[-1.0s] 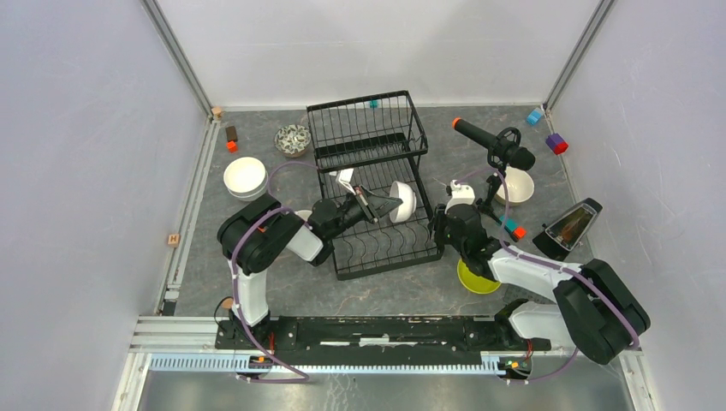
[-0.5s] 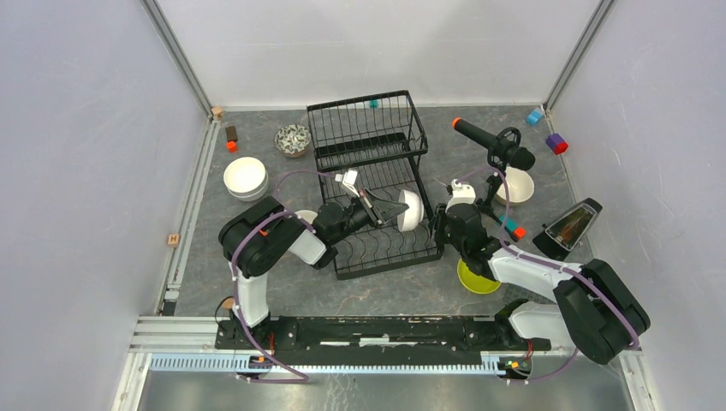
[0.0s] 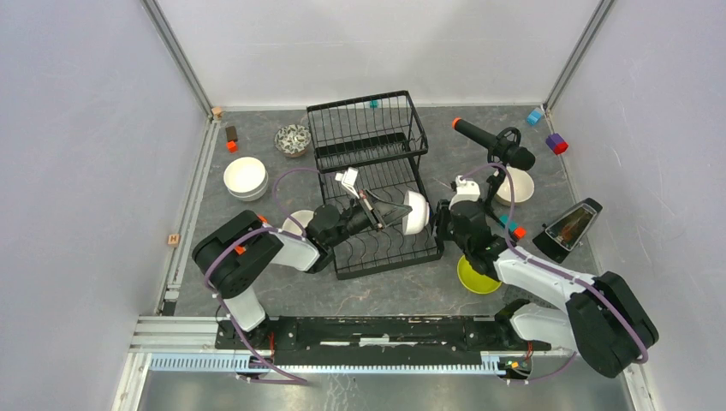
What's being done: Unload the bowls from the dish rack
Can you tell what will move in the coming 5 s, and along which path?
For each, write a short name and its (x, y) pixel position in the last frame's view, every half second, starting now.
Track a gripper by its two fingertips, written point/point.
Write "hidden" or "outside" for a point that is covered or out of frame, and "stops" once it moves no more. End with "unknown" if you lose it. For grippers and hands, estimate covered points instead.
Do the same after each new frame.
white bowl: (416, 212) (413, 225) (402, 245) (391, 265) (380, 284) (382, 290) (385, 296) (387, 301) (389, 305) (402, 301) (408, 292)
robot's left gripper: (411, 207)/(411, 207) (409, 221)/(409, 221) (397, 239)/(397, 239) (385, 292)/(385, 292) (390, 308)/(390, 308) (390, 312)/(390, 312) (393, 319)/(393, 319) (395, 324)/(395, 324) (405, 325)/(405, 325) (387, 299)/(409, 331) (368, 278)/(400, 285)
robot's right gripper: (432, 218)/(443, 218) (440, 211)/(457, 211) (443, 215)/(463, 210) (428, 240)/(448, 227) (420, 256)/(440, 239) (404, 280)/(419, 263) (397, 285)/(408, 272) (400, 297)/(409, 285) (400, 292)/(400, 292) (412, 285)/(412, 285) (421, 276)/(421, 276)

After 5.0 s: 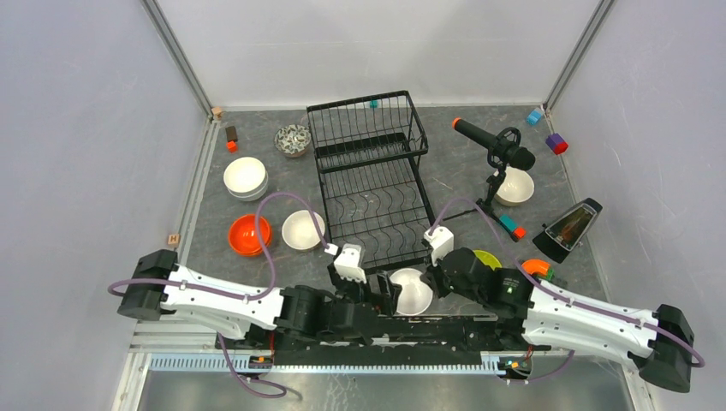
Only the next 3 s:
robot's left gripper: (367, 279)/(398, 285) (377, 284)/(403, 287) (382, 286)/(396, 289) (387, 284)/(387, 284) (389, 296)/(389, 296) (394, 287)/(394, 287) (383, 285)/(401, 292)
robot's right gripper: (422, 276)/(422, 276) (423, 270)/(423, 270) (422, 270)/(422, 270) (414, 278)/(426, 271) (416, 265)/(439, 251) (428, 254)/(452, 244) (428, 256)/(452, 246)

